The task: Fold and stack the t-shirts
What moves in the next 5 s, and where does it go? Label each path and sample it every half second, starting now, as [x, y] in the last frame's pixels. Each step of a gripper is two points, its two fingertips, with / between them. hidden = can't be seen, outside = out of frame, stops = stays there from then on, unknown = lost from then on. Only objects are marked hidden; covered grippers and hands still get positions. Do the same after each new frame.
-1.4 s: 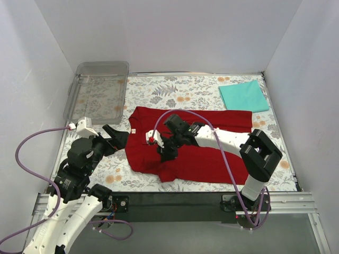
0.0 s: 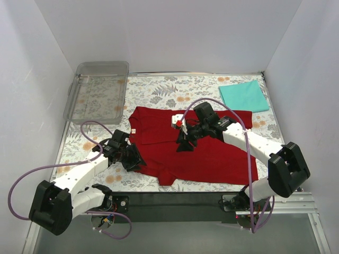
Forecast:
robot's left gripper: [145, 167]/[147, 162] [149, 143]/[153, 139] [141, 149]/[148, 154] [136, 152]/[143, 159] [136, 155]/[143, 162] [137, 156]/[143, 163] [137, 156]/[143, 163] [138, 157]/[144, 164] [139, 158]/[145, 165] [147, 166]/[148, 168] [147, 166]/[149, 169]
robot's right gripper: [176, 150]/[175, 143] [171, 172]/[169, 165] [160, 166]/[160, 162] [153, 165]/[154, 161] [153, 164]/[154, 160] [153, 161]/[154, 157] [154, 161]/[155, 157] [152, 163]/[153, 159] [153, 161]/[153, 161] [154, 157]/[154, 157] [154, 158]/[154, 158]

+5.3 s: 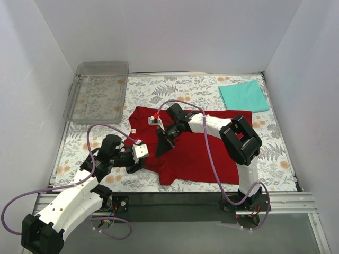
robot's left gripper: [146, 167]/[149, 170] [148, 167]/[150, 169] [151, 169]/[151, 169] [149, 169]/[149, 169] [149, 164]/[149, 164] stops
robot's right gripper: [155, 157]/[155, 157] [155, 157]/[155, 157] [155, 157]/[155, 157] [158, 159]/[156, 153] [204, 142]/[206, 133] [248, 164]/[251, 159] [259, 179]/[264, 174] [256, 183]/[259, 180] [256, 186]/[260, 182] [260, 185]/[261, 184] [255, 179]/[255, 179]

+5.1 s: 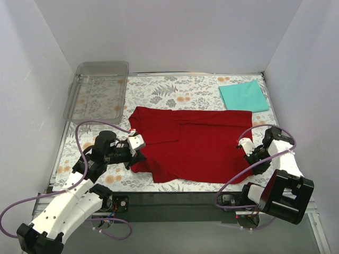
red t-shirt: [191, 144] [189, 142] [190, 138] [190, 135] stops
robot's left gripper: [148, 163]/[148, 163] [147, 162]/[147, 162] [143, 146]/[143, 146] [141, 141]/[141, 141] [140, 135]/[140, 135] [142, 130]/[142, 130] [142, 125]/[142, 125] [140, 121]/[140, 121] [140, 119]/[140, 119] stops
robot's right gripper: [255, 173]/[255, 173] [255, 154]/[255, 154] [253, 147]/[253, 147] [253, 138]/[253, 138] [257, 132]/[257, 132] [255, 133]/[255, 133] [254, 135]/[254, 135] stops

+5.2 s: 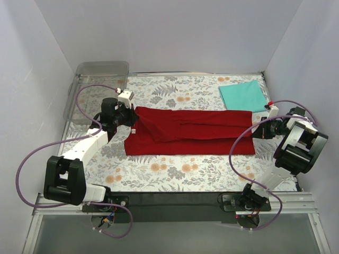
robot's left gripper: [142, 118]/[142, 118] [143, 117]/[143, 117] [143, 118]/[143, 118] [144, 116]/[144, 116] [146, 116]/[146, 116] [142, 113]/[147, 110] [132, 100]/[142, 95] [121, 127]/[131, 122] [116, 126]/[126, 120] stops
robot's right gripper: [252, 136]/[252, 136] [251, 135]/[251, 135] [252, 133]/[252, 133] [252, 133]/[252, 133] [252, 132]/[252, 132] [252, 129]/[255, 129] [217, 128]/[219, 123] [171, 143]/[170, 136] [157, 139]/[157, 133] [156, 141]/[156, 137] [156, 137]/[156, 136]

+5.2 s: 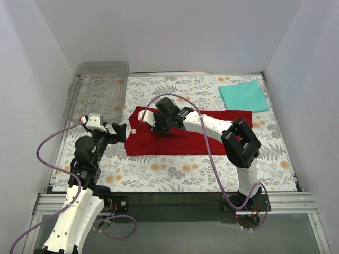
robot's left gripper: [115, 126]/[126, 120] [116, 126]/[126, 120] [118, 127]/[128, 121] [136, 137]/[143, 128] [135, 142]/[142, 132] [134, 144]/[142, 135] [135, 145]/[142, 135] stops
robot's right gripper: [157, 129]/[157, 128] [166, 111]/[166, 111] [172, 110]/[177, 103] [226, 116]/[233, 111] [246, 142]/[253, 141] [248, 144]/[254, 143] [249, 143]/[254, 143] [250, 140]/[254, 140] [250, 144]/[253, 144] [253, 145]/[253, 144] [252, 148]/[253, 148]

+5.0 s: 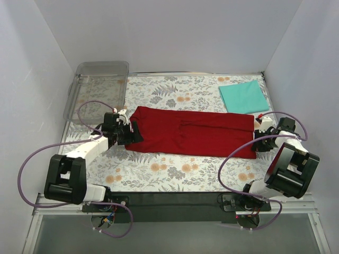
robot's left gripper: [138, 144]/[144, 136] [145, 126]/[150, 120] [148, 125]/[152, 120] [150, 116]/[154, 111] [153, 113]/[154, 112] [154, 113]/[154, 113] [148, 112]/[152, 106] [143, 136]/[148, 130] stops

